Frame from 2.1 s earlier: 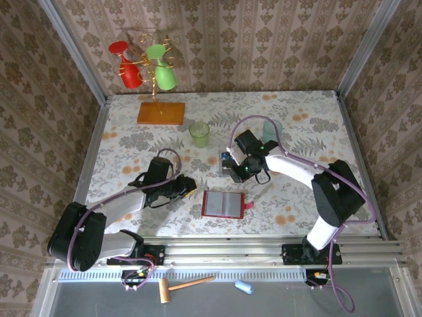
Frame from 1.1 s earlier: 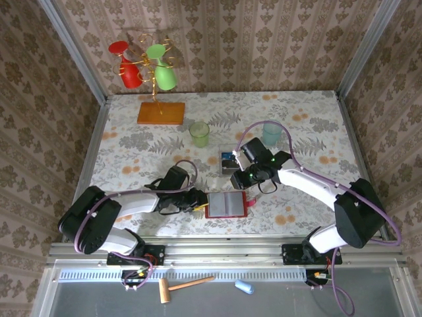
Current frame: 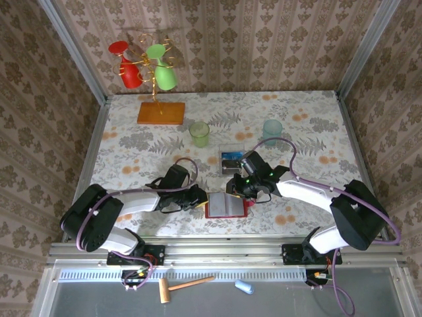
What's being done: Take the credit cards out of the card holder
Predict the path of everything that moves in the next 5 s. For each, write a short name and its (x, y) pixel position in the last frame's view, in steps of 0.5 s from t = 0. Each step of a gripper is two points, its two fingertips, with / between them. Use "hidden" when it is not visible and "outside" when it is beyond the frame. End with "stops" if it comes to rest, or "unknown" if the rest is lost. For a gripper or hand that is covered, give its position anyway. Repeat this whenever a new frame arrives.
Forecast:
robot's right gripper: (227, 192)/(230, 193) (224, 197)/(228, 199) (219, 200)/(224, 202) (217, 200)/(223, 202) (219, 201)/(224, 203) (219, 201)/(224, 203) (221, 201)/(226, 202) stops

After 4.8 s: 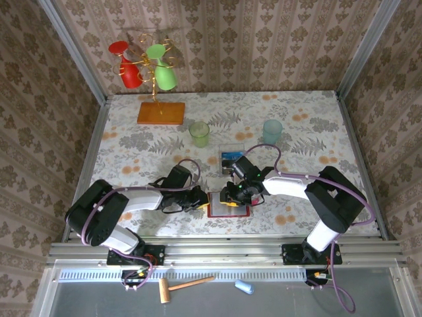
robot's left gripper: (208, 203)/(209, 202) (207, 203)/(209, 202) (207, 200)/(210, 198) (212, 199)/(216, 196) (213, 199)/(218, 196) (214, 198)/(219, 196) (217, 199)/(222, 196) (218, 201)/(223, 199) stops
robot's right gripper: (222, 201)/(227, 203) (222, 201)/(227, 203) (223, 200)/(228, 202) (225, 200)/(228, 201) (227, 201)/(228, 201) (227, 201)/(229, 201) (227, 201)/(228, 201) (228, 201)/(229, 201) (228, 201)/(229, 201) (233, 200)/(234, 200) (234, 199)/(235, 200)

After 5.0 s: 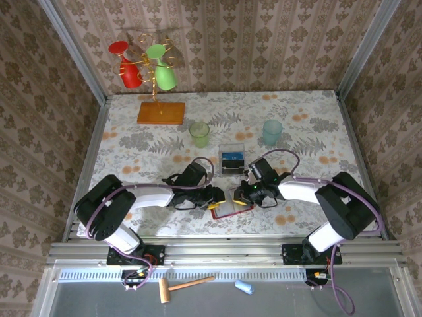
robot's left gripper: (218, 203)/(225, 200) (219, 203)/(225, 200) (219, 203)/(225, 199) (213, 200)/(219, 196) (213, 200)/(219, 196) (213, 200)/(219, 196) (212, 200)/(218, 196) (209, 201)/(216, 197) stops
robot's right gripper: (234, 199)/(235, 200) (231, 198)/(234, 200) (228, 199)/(230, 201) (225, 202)/(228, 204) (225, 201)/(226, 201) (222, 199)/(223, 200) (224, 201)/(224, 202) (224, 201)/(225, 202) (224, 198)/(226, 199) (218, 200)/(220, 202) (221, 202)/(223, 203)

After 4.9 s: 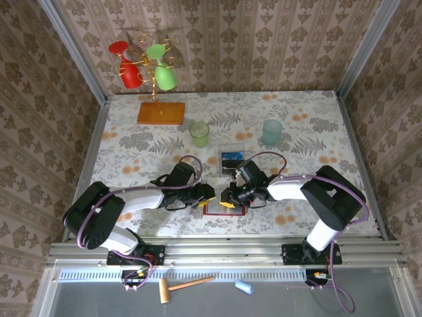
robot's left gripper: (208, 200)/(215, 196) (208, 200)/(214, 196) (206, 197)/(213, 193) (209, 201)/(216, 197) (212, 200)/(217, 198) (214, 198)/(219, 196) (216, 194)/(222, 191) (225, 192)/(231, 189) (233, 193)/(239, 189) (231, 189)/(238, 185) (218, 187)/(224, 182)
robot's right gripper: (221, 202)/(223, 203) (223, 202)/(226, 203) (224, 201)/(226, 202) (224, 201)/(226, 202) (225, 201)/(226, 202) (224, 201)/(226, 202) (231, 190)/(236, 192) (246, 189)/(253, 191) (250, 186)/(257, 189) (246, 187)/(250, 190) (231, 198)/(235, 200)

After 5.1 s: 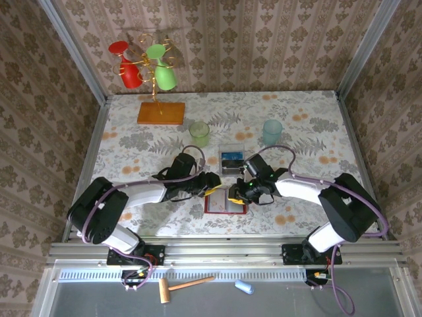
robot's left gripper: (216, 188)/(222, 183) (214, 187)/(220, 183) (214, 188)/(220, 183) (213, 191)/(218, 187) (213, 192)/(218, 189) (213, 195)/(217, 192) (213, 196)/(216, 193) (213, 196)/(217, 193) (211, 197)/(215, 195) (210, 199)/(214, 197) (209, 201)/(213, 198)
robot's right gripper: (229, 198)/(232, 200) (227, 201)/(230, 202) (228, 199)/(231, 201) (228, 195)/(230, 196) (227, 192)/(230, 193) (221, 193)/(225, 195) (221, 197)/(225, 199) (223, 199)/(227, 201) stops

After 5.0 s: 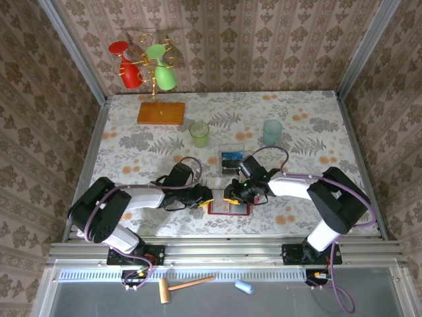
robot's right gripper: (225, 198)/(229, 200) (226, 198)/(231, 200) (227, 196)/(231, 198) (225, 198)/(229, 200) (223, 199)/(227, 201) (224, 199)/(228, 200) (225, 199)/(229, 201) (225, 201)/(228, 202) (225, 201)/(226, 202) (230, 199)/(230, 199) (238, 197)/(238, 197)

